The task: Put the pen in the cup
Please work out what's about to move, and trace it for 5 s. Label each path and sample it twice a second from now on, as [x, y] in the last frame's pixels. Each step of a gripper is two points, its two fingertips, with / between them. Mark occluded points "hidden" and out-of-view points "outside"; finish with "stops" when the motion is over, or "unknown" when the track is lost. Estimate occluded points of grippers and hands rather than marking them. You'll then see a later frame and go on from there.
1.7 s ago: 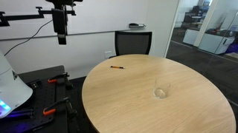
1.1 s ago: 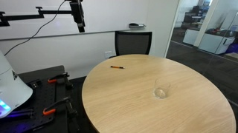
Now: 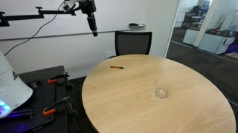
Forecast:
gripper: [96, 36]/[96, 30] [99, 36]/[98, 30] [104, 40]/[104, 34] [109, 50]/[109, 44] [111, 56]/[111, 51] [113, 61]/[114, 55] [117, 63]/[117, 57] [118, 66]/[119, 60] [120, 67]/[120, 61] [120, 66]/[120, 63] [119, 67]/[119, 63]

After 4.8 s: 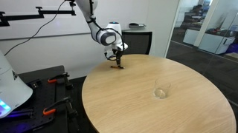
orange and black pen: [118, 67] [118, 67] [118, 67] [119, 62] [120, 57] [122, 51] [125, 48] [132, 47] [141, 47] [152, 48] [159, 52]
gripper: [120, 66]/[120, 63] [119, 68]/[119, 65] [119, 67]/[119, 66] [119, 66]/[119, 65] [118, 58]/[118, 57] [122, 51]/[123, 51] [127, 46]/[127, 45] [128, 47]/[128, 47] [139, 48]/[140, 47] [152, 49]/[153, 48] [159, 51]/[161, 50]

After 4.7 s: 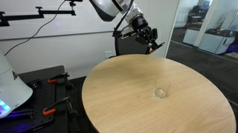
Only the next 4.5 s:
orange and black pen: [157, 48] [160, 53] [163, 60] [166, 68] [168, 71] [169, 74] [166, 82] [165, 87] stops
gripper: [155, 49]/[157, 48] [160, 52]/[162, 51] [161, 62]/[164, 62] [164, 69]/[166, 68] [166, 72]/[168, 72] [168, 75]/[169, 75] [165, 77]/[171, 75] [163, 75]/[174, 70] [165, 63]/[177, 57] [162, 59]/[175, 53]

